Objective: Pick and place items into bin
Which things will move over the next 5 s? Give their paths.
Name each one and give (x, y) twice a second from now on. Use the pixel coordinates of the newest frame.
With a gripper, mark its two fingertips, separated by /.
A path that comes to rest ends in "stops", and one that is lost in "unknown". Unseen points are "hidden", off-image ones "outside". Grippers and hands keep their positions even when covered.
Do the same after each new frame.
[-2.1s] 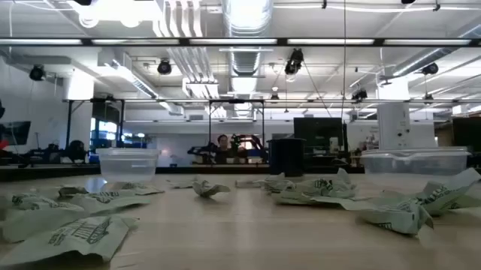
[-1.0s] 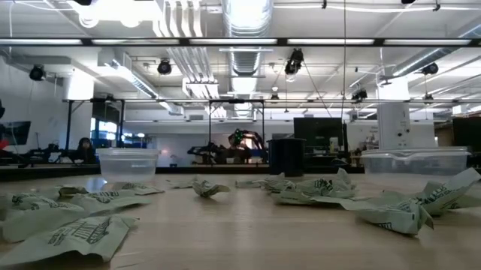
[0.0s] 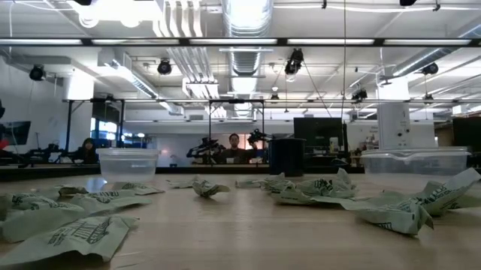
robot's left gripper: outside outside outside outside outside (113, 59)/(110, 55) (71, 129)/(53, 114) (35, 162)/(26, 155) (129, 135)/(120, 135) (151, 146)/(137, 146) (145, 180)/(127, 184)
robot's right gripper: outside outside outside outside outside outside outside/(323, 3) outside stops

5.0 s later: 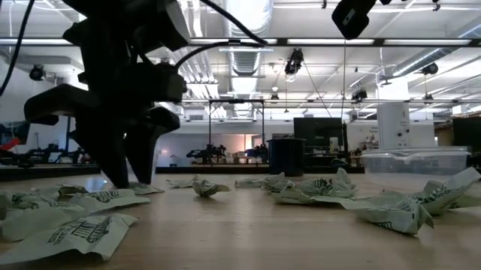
crumpled green paper wrapper: (134, 188) (136, 187) (140, 163) (146, 112) (129, 133) (122, 164) (120, 175) stops
robot's left gripper: (143, 183)/(125, 186) (137, 191)/(128, 193) (156, 153)/(156, 153) (145, 109)/(145, 109) (122, 137)/(122, 137) (125, 135)/(124, 138) (133, 127)/(132, 130) (141, 113)/(142, 113) (145, 81)/(147, 77) (155, 61)/(157, 54) (157, 70)/(159, 64)
robot's right gripper: outside outside outside outside outside outside (338, 47)/(334, 52) (309, 94)/(299, 95) (289, 147)/(274, 143) (290, 170)/(276, 165) (285, 173)/(271, 167)

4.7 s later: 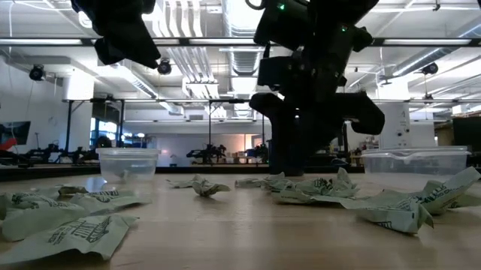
crumpled green paper wrapper: (280, 180) (280, 181) (281, 181) (281, 181) (283, 181) (284, 181) (295, 119) (355, 90) (391, 111) (401, 166) (402, 180)
robot's left gripper: (155, 65)/(158, 58) (157, 73)/(160, 67) (160, 73)/(162, 66) (161, 72)/(164, 66) (164, 70)/(166, 64) (164, 70)/(166, 64) (169, 65)/(171, 58) (175, 59)/(177, 53) (176, 61)/(178, 56) (176, 61)/(178, 56) (171, 89)/(170, 84)
robot's right gripper: (289, 171)/(275, 166) (292, 180)/(278, 174) (286, 178)/(273, 172) (285, 177)/(269, 172) (278, 193)/(264, 189) (273, 180)/(271, 180) (280, 111)/(280, 111) (353, 80)/(353, 80) (384, 107)/(384, 107) (397, 128)/(397, 130) (385, 113)/(383, 119)

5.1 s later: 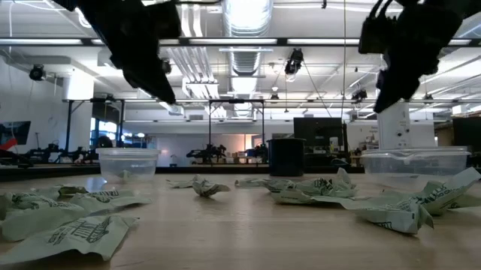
crumpled green paper wrapper: (185, 183) (185, 183) (185, 183) (185, 183) (185, 183) (187, 183) (190, 182) (200, 170) (189, 130) (146, 125) (126, 138)
robot's left gripper: (173, 102)/(173, 98) (187, 147)/(188, 146) (195, 159)/(197, 158) (196, 169)/(197, 169) (193, 174)/(195, 173) (195, 175)/(197, 174) (198, 176)/(199, 176) (204, 159)/(204, 159) (202, 118)/(202, 118) (146, 111)/(146, 111) (130, 129)/(130, 129)
robot's right gripper: (378, 104)/(375, 110) (373, 95)/(370, 99) (367, 87)/(364, 91) (366, 86)/(363, 90) (365, 85)/(362, 90) (363, 84)/(360, 88) (360, 83)/(358, 86) (360, 83)/(358, 86) (356, 79)/(354, 82) (344, 66)/(342, 70) (339, 63)/(337, 67)

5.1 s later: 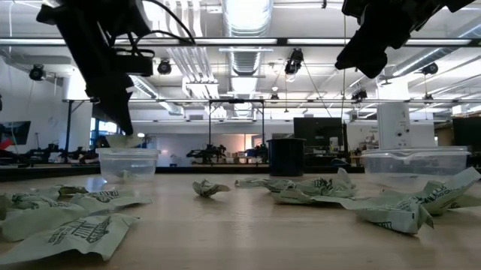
crumpled green paper wrapper: (124, 142) (121, 166) (120, 171) stops
crumpled green paper wrapper: (252, 183) (252, 183) (252, 183) (252, 183) (252, 183) (253, 183) (262, 176) (292, 144) (322, 111) (351, 115) (380, 143)
robot's left gripper: (129, 130)/(129, 130) (140, 115)/(142, 116) (153, 78)/(155, 75) (155, 79)/(157, 76) (156, 76)/(158, 72) (156, 75)/(158, 71) (158, 74)/(160, 70) (158, 74)/(160, 70) (160, 74)/(162, 70) (165, 70)/(167, 66) (171, 70)/(173, 67)
robot's right gripper: (338, 63)/(337, 67) (330, 50)/(328, 55) (289, 75)/(286, 80) (252, 127)/(248, 131) (245, 169)/(242, 170) (252, 186)/(251, 186) (254, 188)/(254, 187) (256, 164)/(256, 164) (298, 113)/(298, 113) (370, 104)/(370, 104) (398, 131)/(398, 131)

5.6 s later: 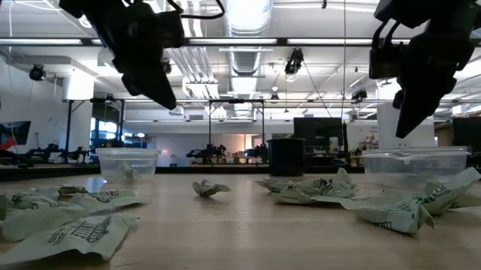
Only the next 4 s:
crumpled green paper wrapper: (59, 193) (59, 193) (59, 193) (59, 193) (57, 191) (52, 190) (46, 189) (40, 187) (38, 187)
robot's left gripper: (172, 105)/(172, 100) (108, 93)/(101, 86) (40, 129)/(26, 122) (16, 157)/(5, 152) outside outside (30, 164)/(20, 168) (50, 167)/(40, 172) (57, 173)/(45, 179)
robot's right gripper: (401, 132)/(399, 136) (410, 123)/(405, 128) (403, 115)/(399, 120) (402, 116)/(398, 119) (407, 115)/(402, 119) (408, 118)/(403, 121) (393, 110)/(390, 113) (389, 110)/(386, 113) (388, 109)/(385, 112)

